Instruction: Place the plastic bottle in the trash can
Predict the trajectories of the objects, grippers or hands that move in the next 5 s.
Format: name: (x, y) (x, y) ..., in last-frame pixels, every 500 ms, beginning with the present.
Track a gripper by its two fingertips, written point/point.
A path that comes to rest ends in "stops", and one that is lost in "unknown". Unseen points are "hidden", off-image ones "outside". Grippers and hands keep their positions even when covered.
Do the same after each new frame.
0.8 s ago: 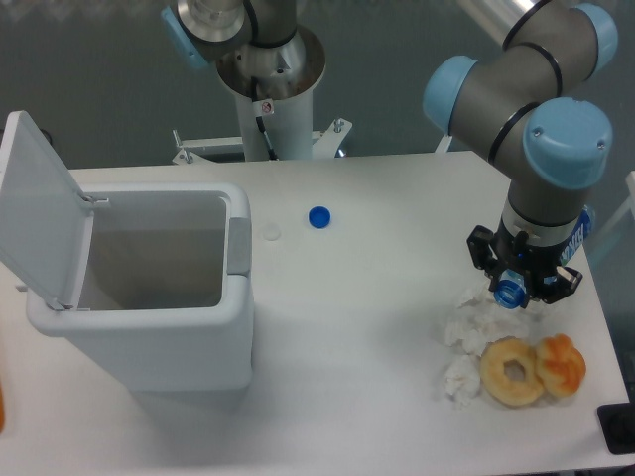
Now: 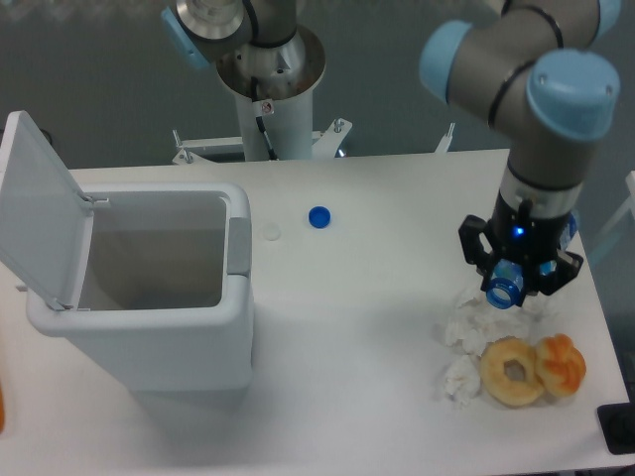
blue plastic bottle: (539, 252) (448, 240) (359, 228) (271, 215) (183, 201) (153, 220) (141, 245) (155, 269) (181, 284) stops
gripper: (507, 292)/(504, 291) (441, 261)/(437, 260) (340, 242)/(335, 241) (227, 168)/(221, 166) (130, 181)/(123, 179) (118, 227)/(110, 224) (110, 242)/(96, 236) (125, 277)/(42, 236) (170, 282)/(86, 245) (410, 265)/(327, 249) (482, 255)/(418, 236)

